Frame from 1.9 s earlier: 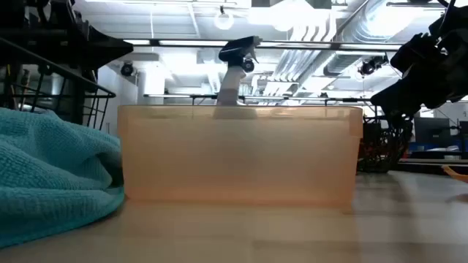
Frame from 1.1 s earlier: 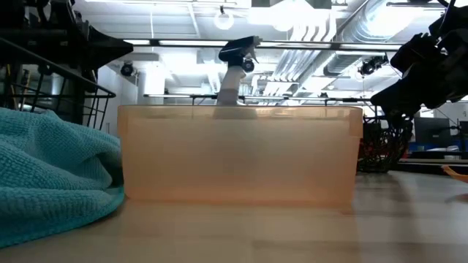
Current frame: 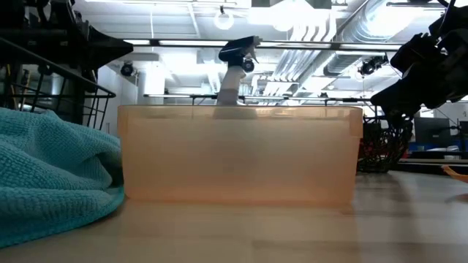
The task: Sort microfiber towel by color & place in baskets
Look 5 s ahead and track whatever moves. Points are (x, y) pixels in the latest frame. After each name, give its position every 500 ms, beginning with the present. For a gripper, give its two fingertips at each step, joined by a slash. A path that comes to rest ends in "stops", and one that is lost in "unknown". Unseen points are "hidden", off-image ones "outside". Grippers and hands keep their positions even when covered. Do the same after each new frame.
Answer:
teal towel: hidden hidden hidden hidden hidden hidden hidden (428, 47) (369, 63) (336, 97) (346, 141)
robot's right gripper: (372, 102)/(372, 102) (372, 102)/(372, 102) (360, 77)/(360, 77) (376, 7)/(369, 21) outside outside outside outside (341, 2)/(341, 2) (337, 60)/(337, 60) (340, 78)/(349, 79)

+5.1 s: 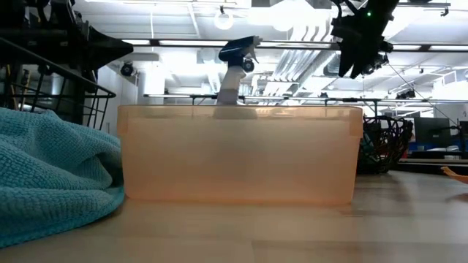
orange towel: (461, 176) (461, 176) (461, 176) (460, 177) (460, 178) (459, 179) (403, 59) (275, 30) (229, 79) (278, 91) (269, 121)
robot's right gripper: (339, 77)/(351, 79) outside/(380, 18) outside outside outside outside outside outside outside outside (249, 70)/(249, 70)

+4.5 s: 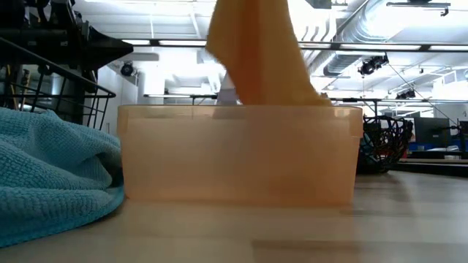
orange towel: (276, 99) (269, 123) (261, 147) (260, 151) stops
robot's left gripper: (134, 48)/(134, 48) (134, 48)/(134, 48) (134, 48)/(133, 48) (131, 34)/(131, 33) (144, 18)/(145, 18) outside outside (140, 74)/(144, 74) (70, 128)/(83, 134) (81, 126)/(95, 133) (74, 135)/(86, 142)
robot's right gripper: outside (250, 77)/(250, 77) (257, 92)/(257, 95) (286, 69)/(269, 93) (250, 17)/(248, 36) (247, 13)/(255, 34) outside/(274, 11) (276, 0)/(286, 17) stops

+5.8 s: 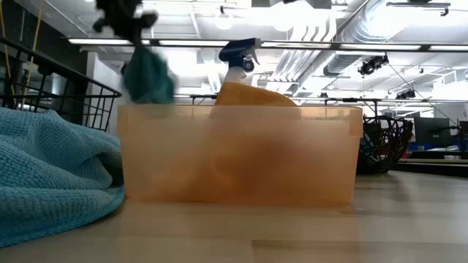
teal towel: (149, 83) (195, 59) (242, 35) (252, 26) (257, 22) (287, 24) (318, 66) (349, 118) (349, 134) stops
robot's left gripper: (145, 46)/(145, 46) (199, 11)/(199, 11) outside outside outside outside (191, 14)/(196, 6) (182, 13)/(186, 4) (189, 1)/outside (193, 28)/(189, 12) (126, 72)/(128, 55)
robot's right gripper: outside/(284, 2) outside outside outside outside outside (326, 49)/(327, 49) (336, 101)/(341, 102) (324, 66)/(343, 77) (321, 49)/(338, 66) (325, 48)/(336, 64)

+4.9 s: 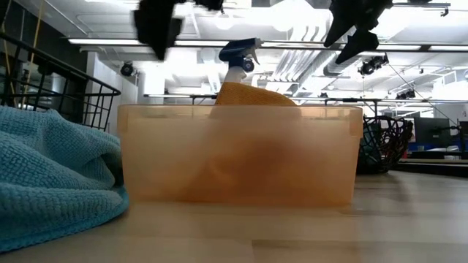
teal towel with tag: (50, 178) (50, 178) (50, 178) (50, 178) (50, 178) (50, 178) (50, 181) (85, 122) (151, 37) (208, 26) (228, 17)
orange towel: hidden hidden hidden hidden hidden hidden hidden hidden (38, 151) (39, 169) (39, 169)
robot's left gripper: (156, 62)/(160, 41) (87, 115)/(79, 108) (91, 136)/(80, 136) (95, 111)/(95, 111) (114, 81)/(106, 74) (115, 121)/(76, 110) (104, 154)/(61, 158) (104, 79)/(104, 79) outside outside outside
robot's right gripper: (325, 48)/(336, 64) (325, 48)/(336, 64) (325, 48)/(336, 64) (325, 49)/(336, 64) (324, 48)/(336, 64) (324, 48)/(336, 64) (324, 48)/(336, 64) (324, 48)/(336, 64) (319, 38)/(329, 59) outside outside

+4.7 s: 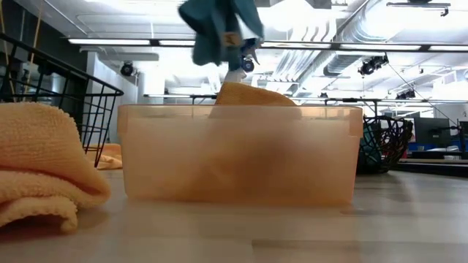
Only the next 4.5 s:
teal towel with tag: (221, 23) (233, 13) (249, 14) (299, 17) (347, 56) (349, 107) (351, 111) (352, 117) (349, 130) (344, 127)
robot's right gripper: outside outside outside outside (315, 37)/(315, 37) (318, 91)/(318, 91) (322, 95)/(335, 104) (319, 41)/(332, 61) (332, 118)/(333, 118) (317, 123)/(318, 123)

